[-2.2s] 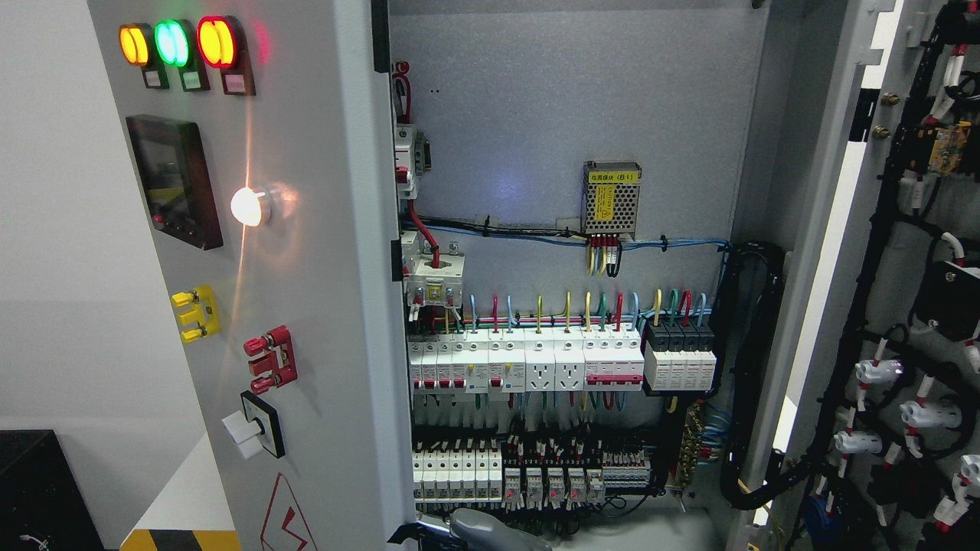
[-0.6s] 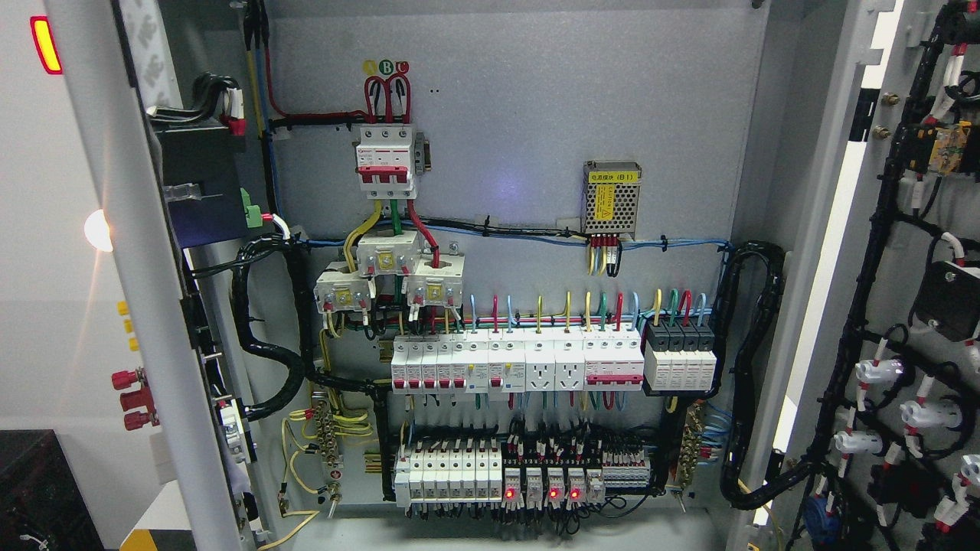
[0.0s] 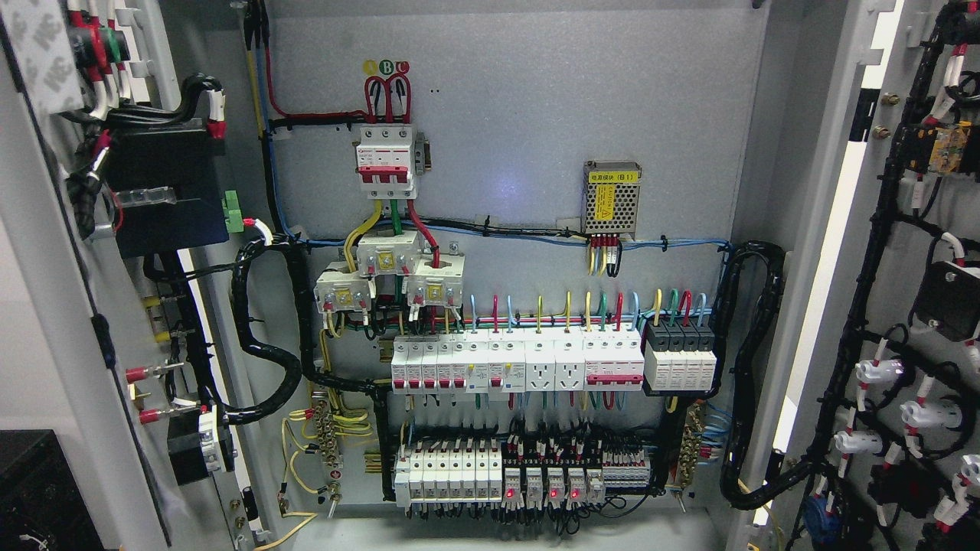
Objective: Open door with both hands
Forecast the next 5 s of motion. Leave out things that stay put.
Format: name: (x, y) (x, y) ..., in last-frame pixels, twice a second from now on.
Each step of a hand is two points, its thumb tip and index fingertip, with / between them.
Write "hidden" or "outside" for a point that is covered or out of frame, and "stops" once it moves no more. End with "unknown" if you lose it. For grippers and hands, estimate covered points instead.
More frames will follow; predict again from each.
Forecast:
grey cabinet door with indicator lights and meter: (118, 245) (100, 271) (92, 282) stops
right robot hand: outside outside outside outside (410, 549)/(367, 523) (465, 549)/(419, 510) (529, 549)/(493, 525) (589, 549)/(567, 543) (670, 549)/(650, 535) (745, 549)/(730, 522) (812, 549)/(804, 504)

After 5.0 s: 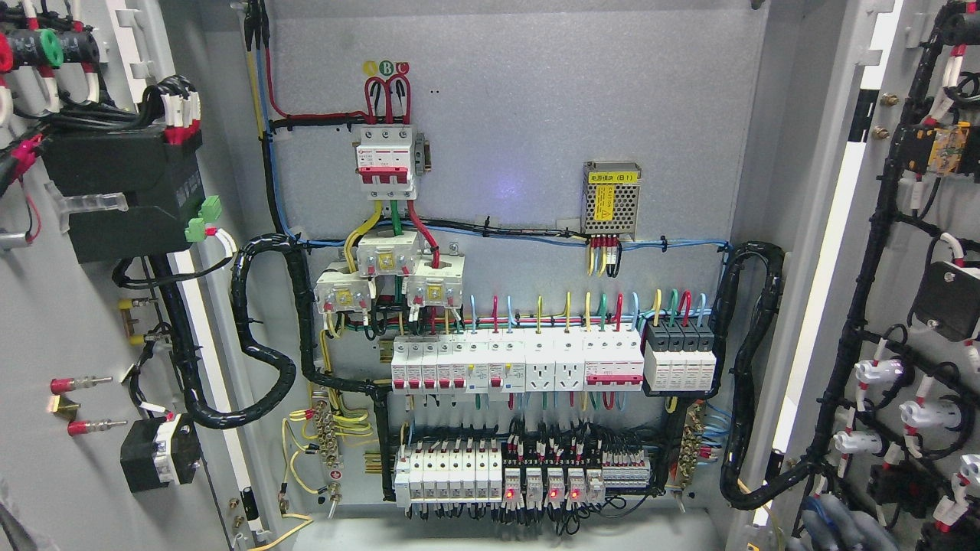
grey cabinet door with indicator lights and meter: (92, 282) (91, 284) (89, 288) (86, 292) (83, 297) (81, 300) (80, 303) (79, 305) stops
left robot hand: outside outside outside (202, 549)/(225, 536) (152, 549)/(180, 528) (94, 549)/(135, 514) (36, 549)/(82, 511) (10, 548)/(42, 513) (0, 549)/(28, 517) (0, 549)/(25, 516) (0, 549)/(15, 511)
right robot hand: (813, 549)/(805, 504) (863, 548)/(856, 508) (905, 549)/(897, 517) outside outside outside outside outside outside outside outside

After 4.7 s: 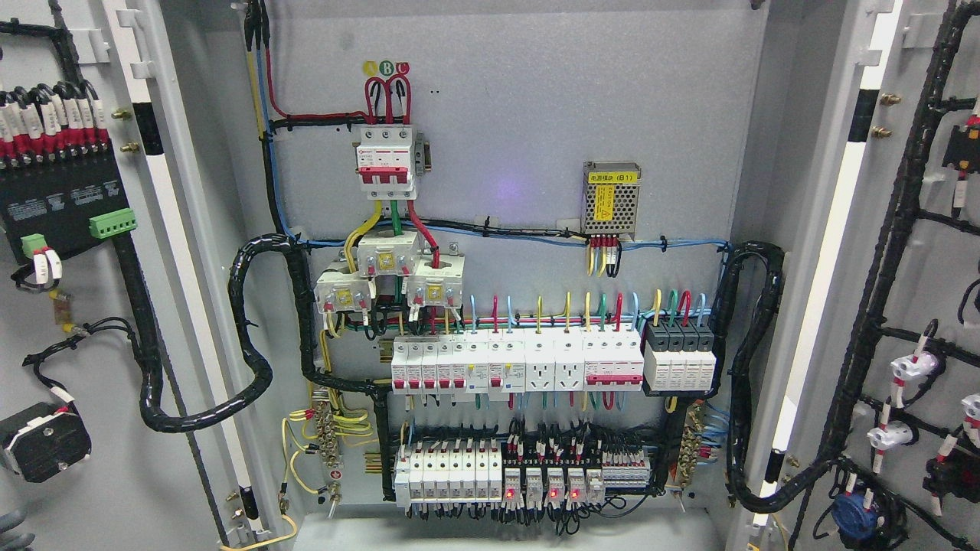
left robot hand: (0, 549)/(21, 514) (0, 549)/(10, 509) outside outside outside outside (0, 549)/(5, 530) outside outside outside outside

